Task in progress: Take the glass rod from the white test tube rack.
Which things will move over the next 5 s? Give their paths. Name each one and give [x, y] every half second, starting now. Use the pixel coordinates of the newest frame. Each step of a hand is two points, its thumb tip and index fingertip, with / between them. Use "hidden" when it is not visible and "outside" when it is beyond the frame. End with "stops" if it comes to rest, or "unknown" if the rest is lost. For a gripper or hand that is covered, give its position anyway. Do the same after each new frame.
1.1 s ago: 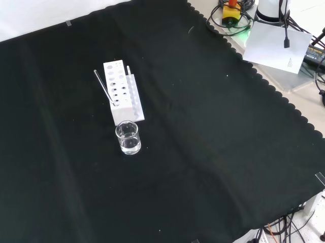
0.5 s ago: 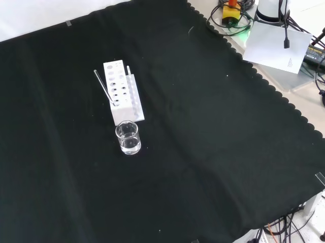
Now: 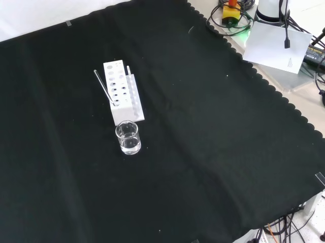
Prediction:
white robot hand: outside outside outside [122, 15]/[83, 6] [114, 32]/[78, 28] [109, 48]/[80, 50] [107, 58]/[80, 62] [106, 65]/[83, 70] [106, 72]/[87, 77] [106, 76]/[91, 82] [106, 73]/[94, 79]

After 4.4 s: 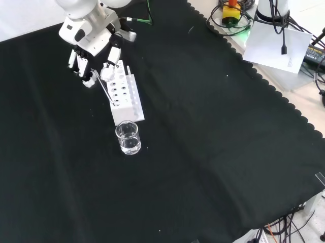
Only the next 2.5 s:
glass rod: [108, 93] [107, 93] [106, 92] [106, 88] [107, 76] [110, 67]
white test tube rack: [123, 94] [121, 95] [119, 97] [118, 98] stops
white robot hand: [106, 77]/[90, 83] [106, 73]/[93, 80] [107, 70]/[97, 76] [108, 63]/[99, 69] [110, 51]/[101, 57] [114, 40]/[105, 45]

